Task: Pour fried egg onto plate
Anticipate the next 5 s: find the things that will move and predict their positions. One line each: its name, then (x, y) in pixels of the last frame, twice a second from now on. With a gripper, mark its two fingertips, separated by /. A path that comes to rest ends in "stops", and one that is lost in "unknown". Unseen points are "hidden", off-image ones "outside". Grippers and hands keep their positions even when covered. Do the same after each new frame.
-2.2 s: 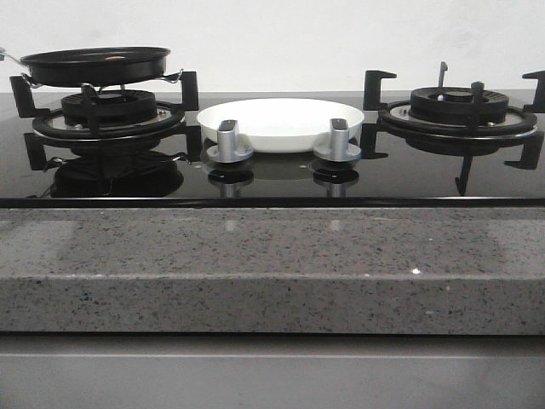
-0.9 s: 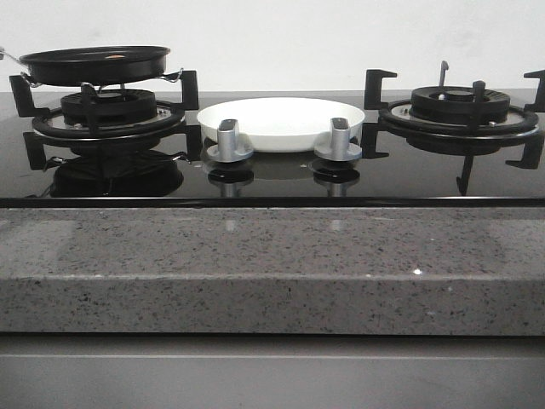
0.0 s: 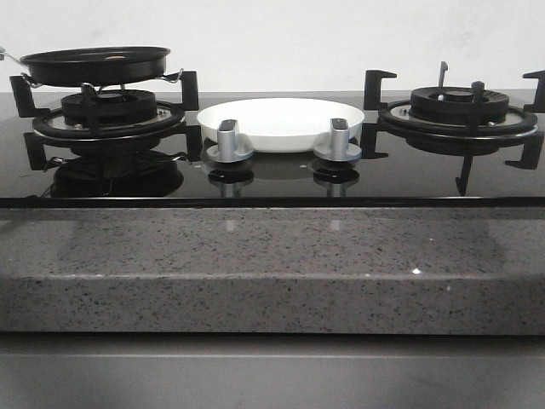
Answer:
white plate: (280, 124) (280, 124) (280, 124) (280, 124) (280, 124) (280, 124) (280, 124) (280, 124) (279, 122) (277, 85) (277, 90)
robot's right gripper: outside outside outside outside outside (396, 37)/(429, 42) (358, 86)/(386, 91) (349, 110)/(374, 116) (355, 118)/(362, 119) (354, 91)/(356, 92) outside

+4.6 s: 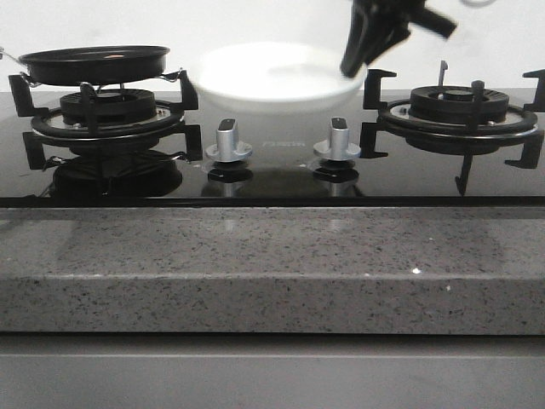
white plate: (277, 78) (277, 93) (277, 109) (275, 129) stops
robot's right gripper: (356, 70)/(358, 71) outside (377, 92)/(380, 93) (374, 104)/(376, 105) stops

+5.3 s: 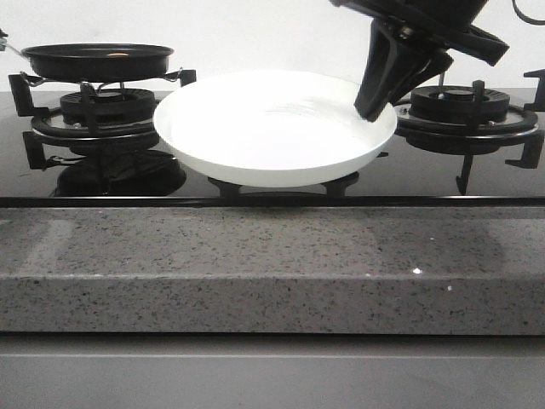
black frying pan: (96, 62) (136, 30) (179, 7) (212, 3) (229, 5) (211, 3) (138, 8) (104, 37) (104, 57) (104, 64) (104, 65)
fried egg: (115, 58) (147, 29) (180, 12) (203, 14) (220, 71) (239, 129) stops

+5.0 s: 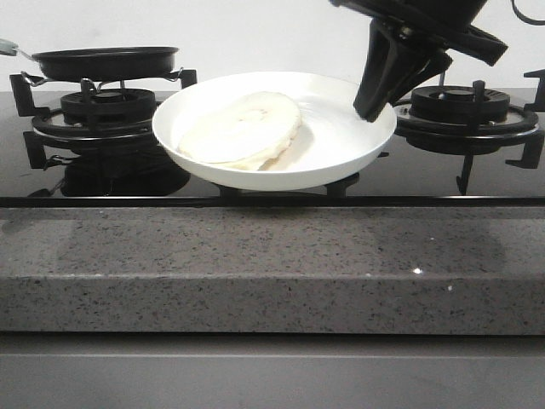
white plate: (274, 130) (274, 130) (274, 130) (273, 124) (267, 91) (267, 81) (268, 99) (270, 116) (270, 124) stops
fried egg: (239, 131) (239, 131) (239, 131) (239, 125) (236, 95) (242, 79) (244, 96) (246, 113) (247, 119) stops
robot's right gripper: (373, 105)/(376, 106) (373, 105)/(376, 106) (373, 105)/(376, 106) (373, 105)/(376, 106) (364, 62)/(367, 63) (351, 72)/(354, 73) (348, 106)/(361, 111) (372, 13)/(390, 20) outside outside outside

